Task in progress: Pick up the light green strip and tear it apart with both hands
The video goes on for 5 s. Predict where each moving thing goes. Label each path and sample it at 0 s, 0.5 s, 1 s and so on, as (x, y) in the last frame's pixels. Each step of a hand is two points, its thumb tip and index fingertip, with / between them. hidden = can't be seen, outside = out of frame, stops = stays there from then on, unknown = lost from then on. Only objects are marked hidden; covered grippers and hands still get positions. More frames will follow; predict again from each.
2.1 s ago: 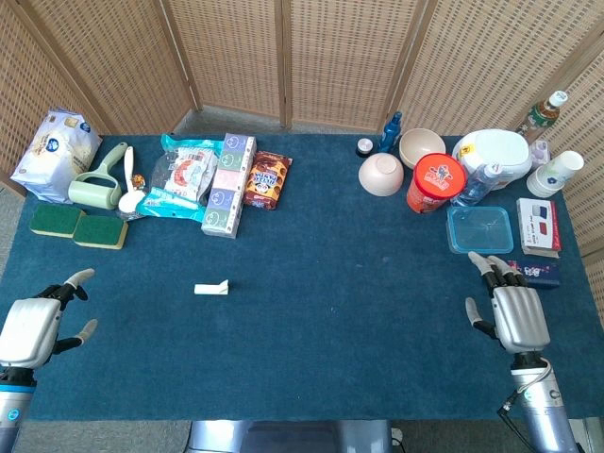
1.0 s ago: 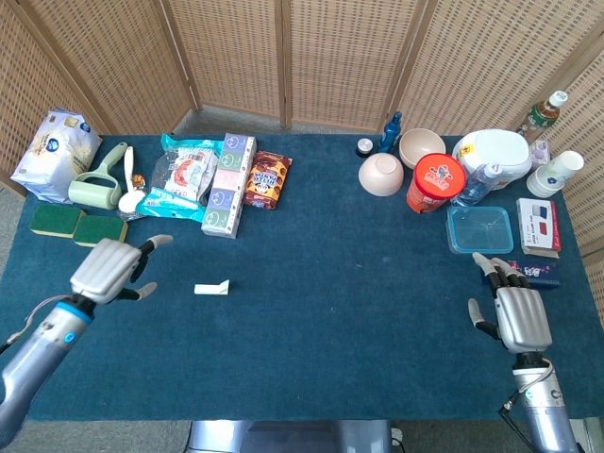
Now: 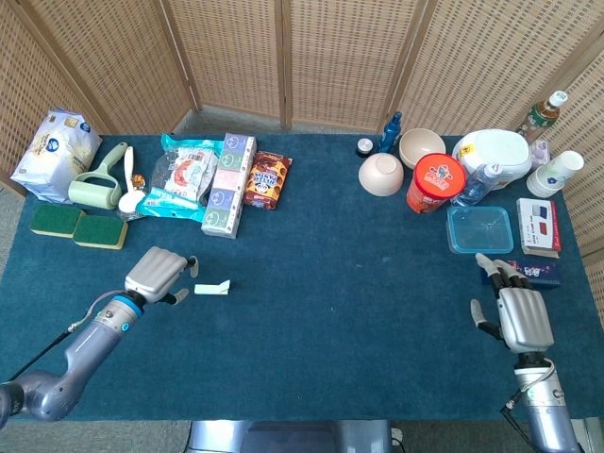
light green paper strip pad: (211, 289) (211, 289) (211, 289) (211, 289) (211, 289) (211, 289) (211, 289) (210, 290) (210, 284) (215, 276) (230, 276)
thin light green paper strip: (213, 288) (213, 288) (213, 288) (213, 288) (213, 288) (213, 288) (213, 288) (212, 290) (211, 284) (216, 276) (231, 276)
left robot hand: (187, 291)/(194, 276) (193, 292)/(199, 278) (198, 295)/(203, 282) (200, 295)/(205, 283) (201, 295)/(205, 283) (201, 295)/(205, 283) (202, 295)/(205, 284) (201, 294)/(203, 285) (198, 286)/(200, 278) (200, 277)/(203, 268) (216, 276)/(220, 267)
right robot hand: (474, 300)/(477, 254) (477, 302)/(482, 255) (481, 304)/(488, 256) (484, 305)/(491, 256) (485, 305)/(494, 256) (488, 307)/(498, 257) (491, 308)/(502, 259) (496, 310)/(509, 261) (490, 308)/(503, 259) (459, 303)/(468, 252) (402, 297)/(402, 247)

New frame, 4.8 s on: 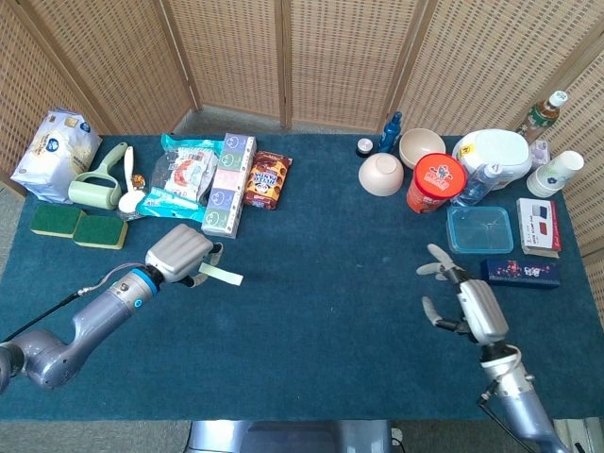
light green paper strip pad: (221, 275) (243, 278) (257, 279) (263, 278) (269, 276) (272, 277) (275, 279) stops
thin light green paper strip: (222, 275) (244, 278) (259, 279) (265, 278) (270, 276) (274, 277) (277, 279) stops
left robot hand: (207, 275)/(210, 265) (229, 278)/(235, 269) (243, 278)/(248, 270) (248, 277)/(254, 268) (253, 275)/(259, 267) (258, 275)/(263, 268) (261, 277)/(265, 270) stops
right robot hand: (425, 298)/(429, 245) (368, 295)/(361, 248) (349, 292)/(343, 243) (342, 290)/(335, 244) (335, 293)/(327, 262) (325, 298)/(316, 281) (313, 296)/(305, 282) (305, 297)/(296, 283) (299, 298)/(291, 284) (296, 297)/(289, 285) (294, 296)/(291, 287)

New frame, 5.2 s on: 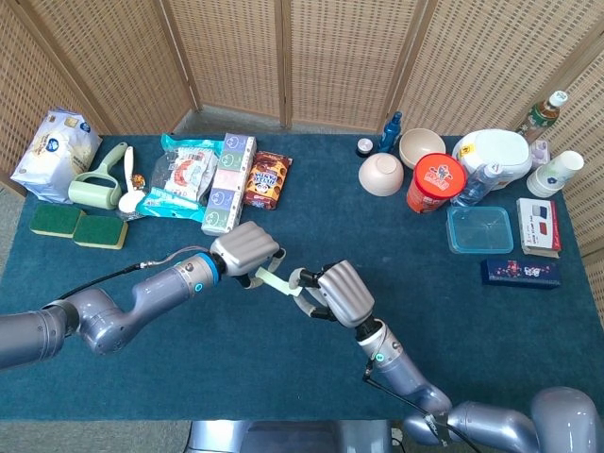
light green paper strip pad: (276, 282) (276, 282) (276, 283) (275, 282) (269, 278) (254, 274) (249, 271) (250, 272) (249, 273) (244, 264) (243, 261)
thin light green paper strip: (279, 282) (279, 283) (279, 284) (281, 284) (289, 285) (303, 281) (342, 286) (353, 302) stops
left robot hand: (262, 279)/(267, 273) (263, 279)/(268, 273) (264, 280)/(269, 274) (263, 280)/(268, 273) (258, 278)/(263, 270) (243, 274)/(248, 266) (237, 272)/(242, 264) (239, 273)/(244, 264) (241, 270)/(252, 256) (227, 265)/(249, 236) (161, 268)/(175, 226)
right robot hand: (294, 295)/(293, 288) (294, 295)/(294, 291) (294, 295)/(294, 291) (296, 295)/(297, 289) (302, 292)/(302, 286) (311, 287)/(311, 281) (337, 283)/(332, 265) (362, 275)/(354, 232) (368, 272)/(361, 223) (370, 270)/(363, 220) (388, 264)/(381, 214)

